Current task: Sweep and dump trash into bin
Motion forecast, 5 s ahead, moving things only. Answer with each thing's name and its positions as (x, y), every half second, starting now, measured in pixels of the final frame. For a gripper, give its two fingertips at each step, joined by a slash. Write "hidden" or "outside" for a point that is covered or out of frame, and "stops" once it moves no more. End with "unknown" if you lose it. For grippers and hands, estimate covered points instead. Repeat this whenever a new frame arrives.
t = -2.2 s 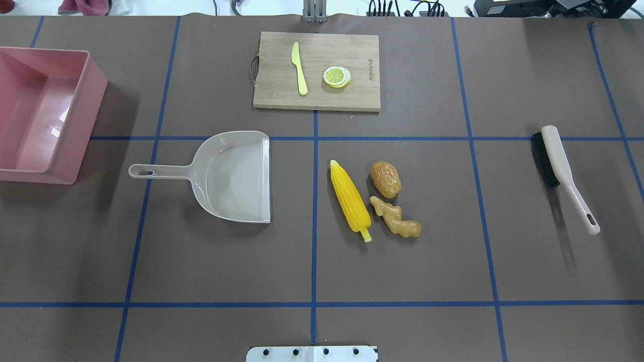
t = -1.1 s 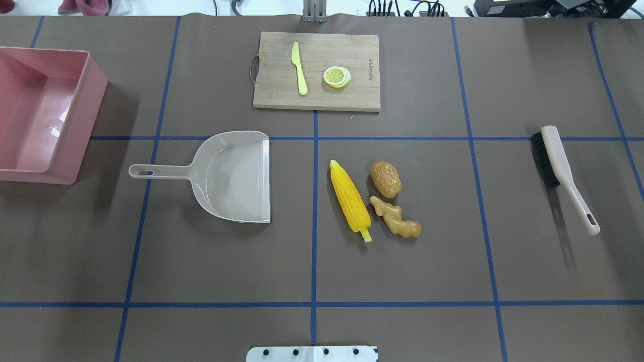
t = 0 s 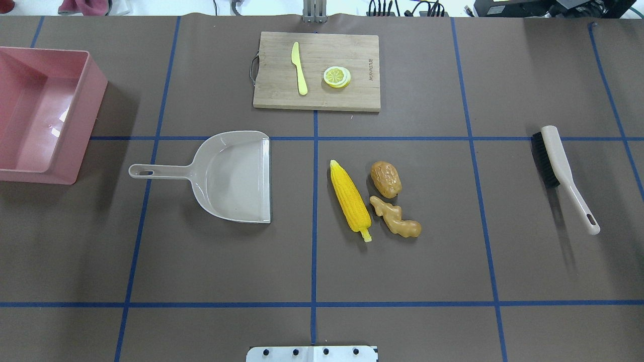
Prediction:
robot's left gripper: outside outside outside outside (25, 100)/(60, 114) (52, 97)/(77, 125) (70, 86)/(88, 121) (120, 110)/(121, 150) (157, 145)/(152, 183) (171, 155)/(166, 191) (167, 159)/(161, 195)

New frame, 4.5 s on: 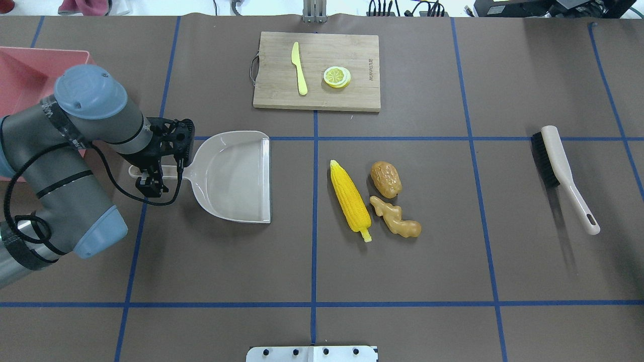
white dustpan: (219, 176) (219, 176) (219, 176) (219, 179) (217, 165) (237, 166) (267, 195) (276, 202) (276, 197) (274, 190) (275, 188)
robot's left gripper: (171, 155)/(166, 191) (166, 160)/(160, 195) (163, 162)/(158, 196) (164, 177)/(162, 189) (152, 159)/(150, 172) (177, 159)/(175, 172) (211, 186)/(209, 199) (221, 193)/(218, 206) (219, 190)/(217, 203) (217, 185)/(216, 198) (219, 181)/(218, 194)
robot's right gripper: outside outside (638, 187)/outside (612, 209)/outside (583, 201)/(623, 197) (575, 197)/(614, 194) (570, 198)/(607, 196) (565, 201)/(602, 199) (563, 210)/(600, 208) (570, 213)/(586, 213) (569, 210)/(580, 210)

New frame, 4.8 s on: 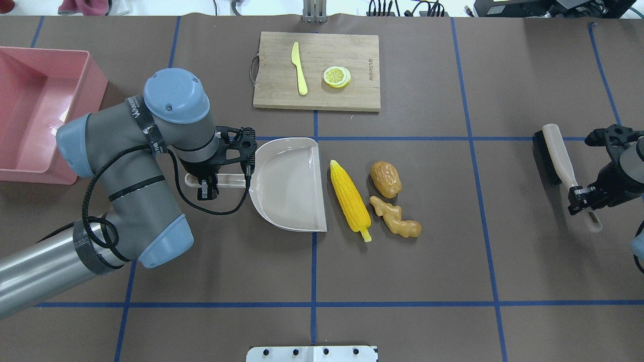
white dustpan: (274, 185) (277, 191) (281, 198) stops
white brush with black bristles: (562, 171) (564, 169) (565, 166) (555, 171) (522, 187) (484, 207) (458, 226) (438, 230) (436, 228) (442, 223) (446, 225)
robot's left gripper: (217, 181)/(216, 194) (223, 188)/(222, 202) (225, 194)/(224, 207) stops
robot's right gripper: (570, 212)/(581, 211) (570, 212)/(580, 211) (574, 211)/(585, 210) (565, 218)/(576, 217) (530, 233)/(541, 233) (487, 252)/(498, 252) (460, 274)/(471, 274) (437, 277)/(449, 277) (436, 274)/(447, 274) (443, 269)/(455, 268) (451, 271)/(461, 271)

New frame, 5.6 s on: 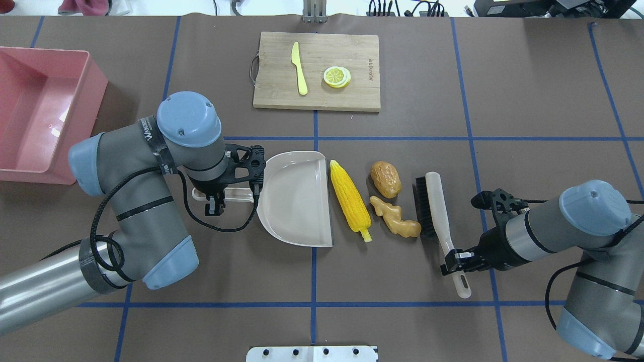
white brush with black bristles: (438, 226) (417, 221) (389, 222) (361, 223) (332, 225) (314, 233) (321, 231) (351, 206) (381, 182) (380, 214) (378, 244)
yellow corn cob: (350, 199) (350, 199) (333, 202) (313, 206) (294, 210) (285, 211) (286, 210) (294, 208) (302, 206) stops
brown potato: (385, 179) (383, 178) (363, 174) (341, 170) (320, 165) (314, 166) stops
tan ginger root: (395, 219) (390, 221) (367, 221) (342, 221) (317, 221) (306, 222) (308, 223) (319, 221) (331, 218) stops
robot's right gripper: (440, 271)/(450, 271) (417, 266)/(426, 266) (389, 258)/(399, 259) (358, 261)/(368, 263) (323, 270)/(334, 271) (300, 283)/(312, 284) (305, 280)/(317, 282) (336, 266)/(349, 268) (376, 233)/(389, 233) (388, 260)/(400, 259) (376, 292)/(388, 291)

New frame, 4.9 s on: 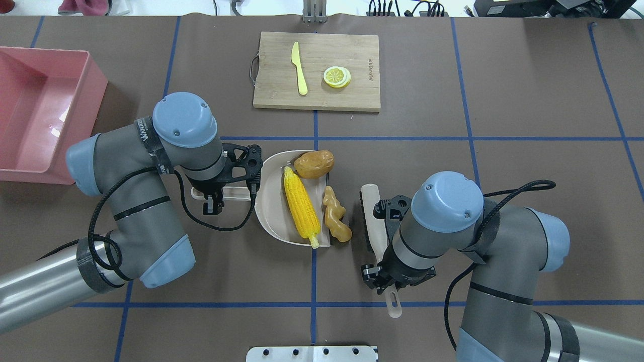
white dustpan: (279, 197) (279, 197) (279, 197) (276, 197) (276, 196) (276, 192) (280, 187) (283, 184) (286, 177) (290, 170) (295, 150)
white brush with black bristles: (379, 242) (366, 244) (350, 243) (327, 237) (312, 232) (323, 222) (349, 206) (388, 172) (448, 154) (523, 169) (554, 173)
yellow corn cob: (301, 205) (301, 205) (300, 205) (286, 206) (281, 205) (282, 201) (287, 197) (291, 194) (295, 186) (297, 181) (299, 163)
brown potato: (314, 164) (314, 164) (314, 164) (313, 163) (313, 161) (312, 157) (315, 153) (316, 149) (315, 142) (311, 138) (309, 118)
tan ginger root: (335, 215) (332, 215) (327, 215) (309, 207) (299, 204) (300, 200) (306, 196) (314, 193) (317, 186) (319, 180) (322, 163)
robot's left gripper: (223, 193)/(222, 206) (223, 192)/(221, 206) (222, 193)/(221, 206) (221, 193)/(220, 206) (221, 191)/(220, 204) (221, 189)/(220, 202) (226, 186)/(225, 199) (228, 184)/(228, 197) (230, 181)/(230, 194) (235, 178)/(236, 191) (240, 165)/(242, 178)
robot's right gripper: (377, 290)/(389, 289) (364, 295)/(376, 294) (345, 290)/(357, 290) (319, 284)/(332, 284) (301, 279)/(314, 280) (312, 267)/(325, 268) (335, 256)/(348, 258) (376, 220)/(389, 222) (449, 200)/(461, 199) (537, 219)/(548, 216) (566, 220)/(577, 218)

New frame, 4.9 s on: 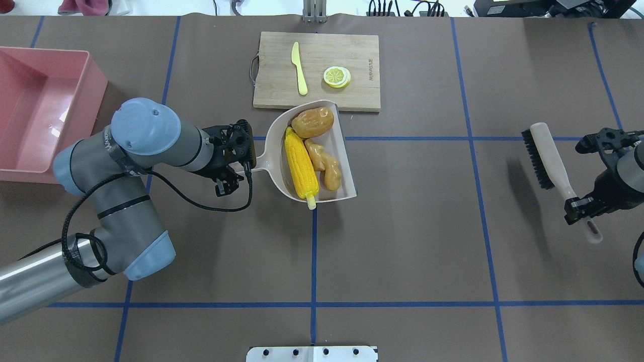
white dustpan: (297, 154) (278, 123) (230, 91) (180, 60) (112, 43) (58, 58) (17, 74) (5, 91) hidden hidden hidden
white brush with black bristles: (555, 174) (546, 162) (542, 165) (538, 169) (537, 170) (536, 173) (534, 179) stops
yellow corn cob: (301, 166) (282, 138) (234, 108) (183, 77) (115, 58) (57, 78) (9, 93) hidden hidden hidden hidden
brown potato: (312, 122) (290, 91) (238, 59) (182, 27) (115, 9) (59, 22) (13, 31) hidden hidden hidden hidden
tan ginger root: (324, 166) (306, 137) (258, 104) (208, 70) (142, 50) (86, 70) (41, 83) hidden hidden hidden hidden
robot's left gripper: (240, 167)/(242, 180) (221, 144)/(224, 157) (179, 112)/(183, 125) (122, 99)/(127, 111) (53, 88)/(57, 100) outside outside outside outside outside outside
robot's right gripper: (566, 221)/(577, 219) (550, 206)/(561, 206) (545, 208)/(556, 208) (542, 213)/(552, 213) (542, 213)/(552, 213) (541, 212)/(552, 212) (535, 205)/(569, 207) (572, 174)/(609, 172) outside outside outside

